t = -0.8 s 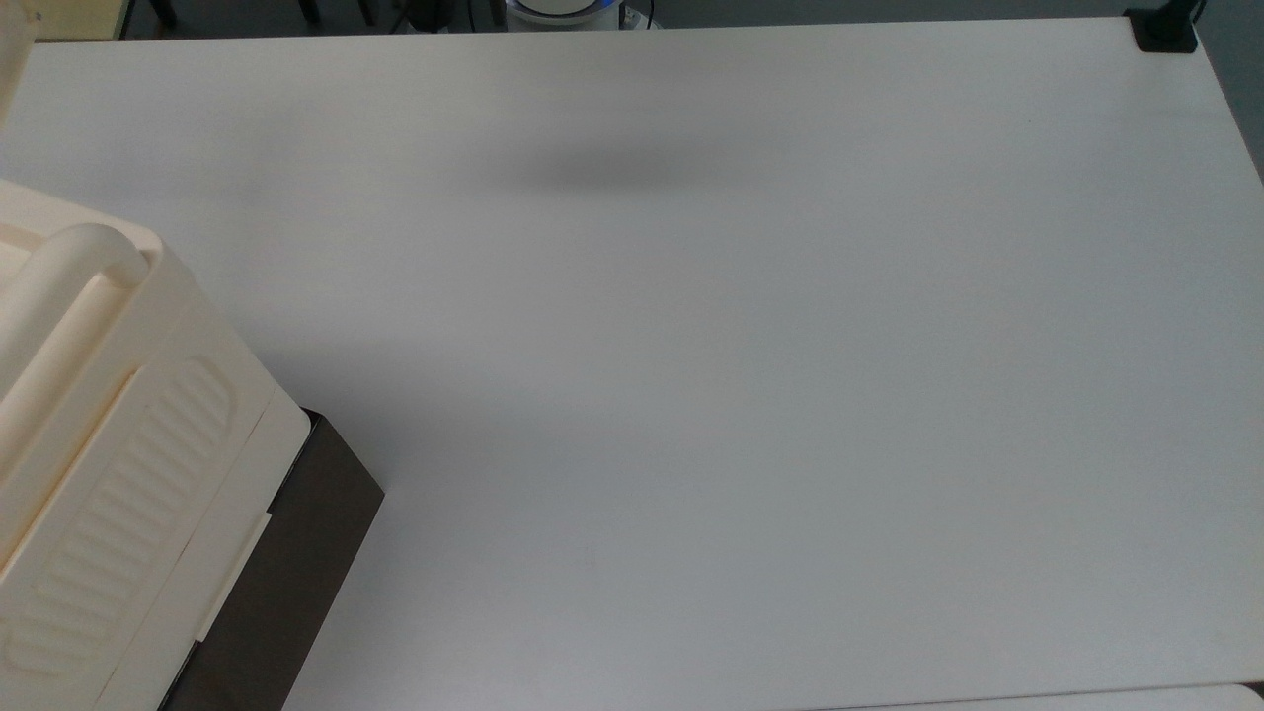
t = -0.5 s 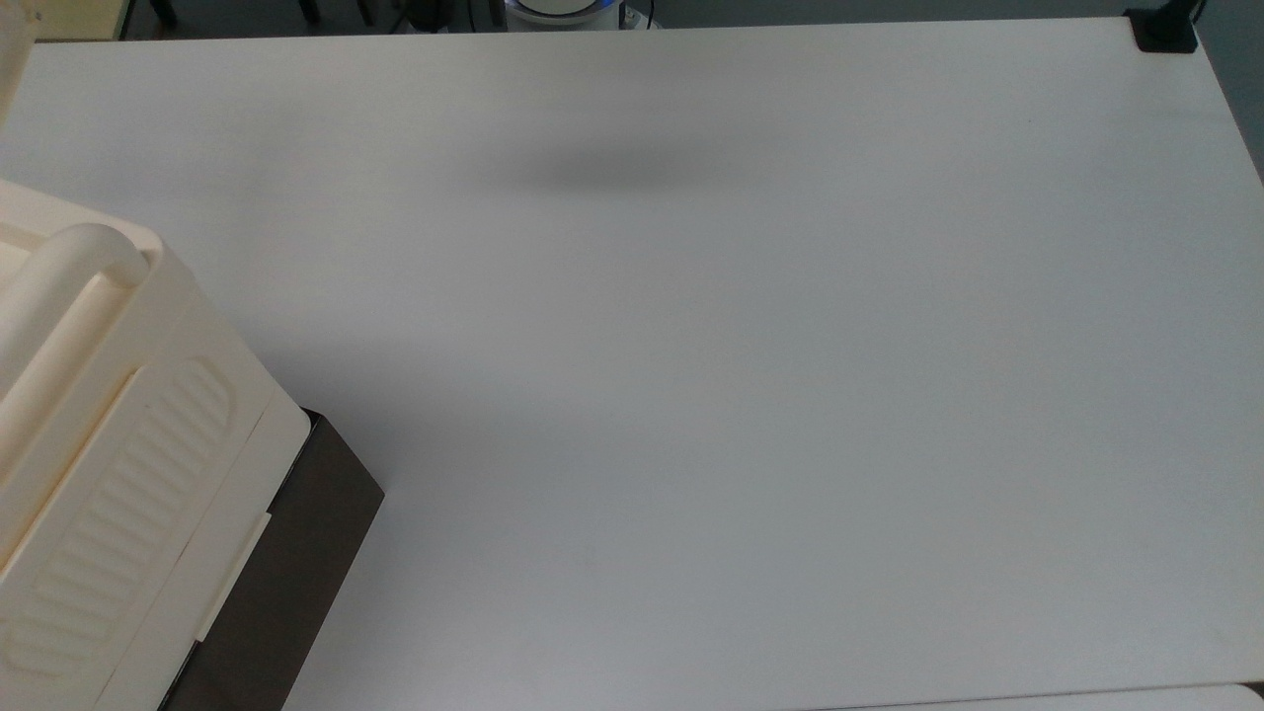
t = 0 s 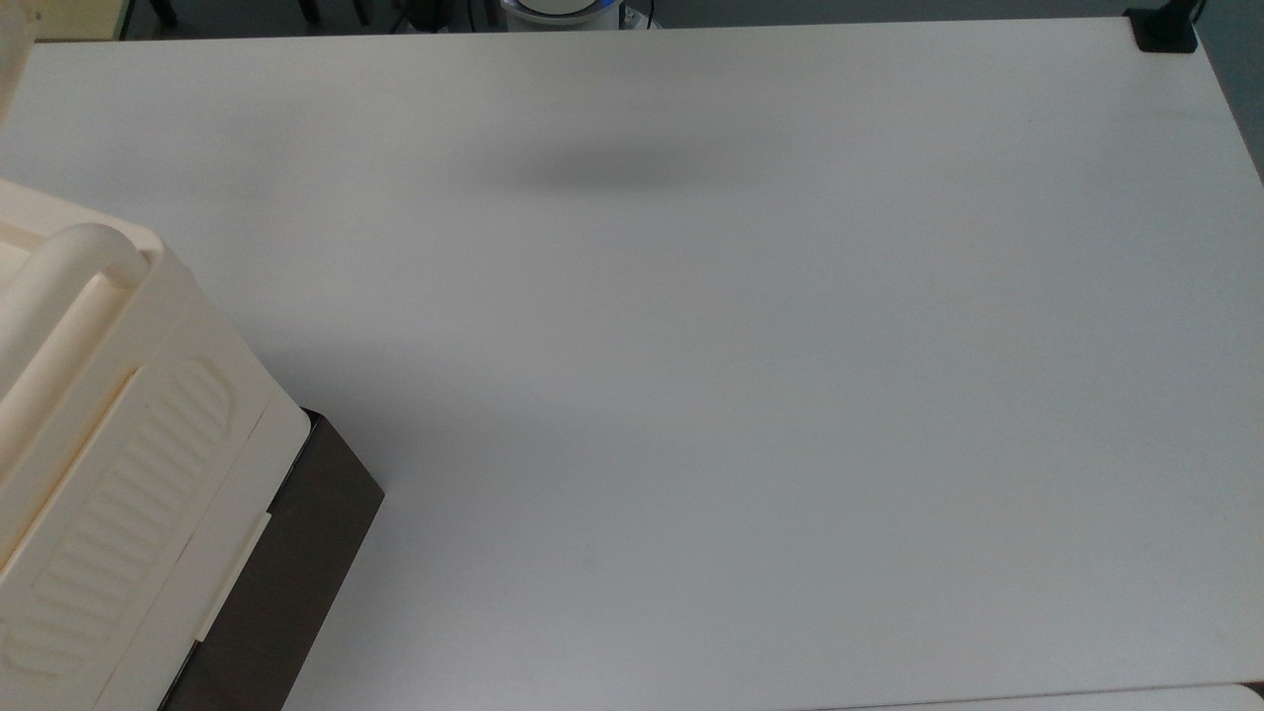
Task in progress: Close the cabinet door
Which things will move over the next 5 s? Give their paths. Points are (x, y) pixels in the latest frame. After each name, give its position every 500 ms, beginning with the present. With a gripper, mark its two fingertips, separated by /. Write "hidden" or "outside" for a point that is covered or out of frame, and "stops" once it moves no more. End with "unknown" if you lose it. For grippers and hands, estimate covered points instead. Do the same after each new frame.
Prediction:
cream plastic cabinet door: (8, 59) (8, 59) (8, 59) (8, 59) (8, 59) (12, 61) (76, 97) (115, 119) hidden hidden hidden
black robot gripper: outside outside outside outside outside outside outside outside (55, 214)/(71, 209) (191, 151)/(205, 146) (282, 69)/(296, 65)

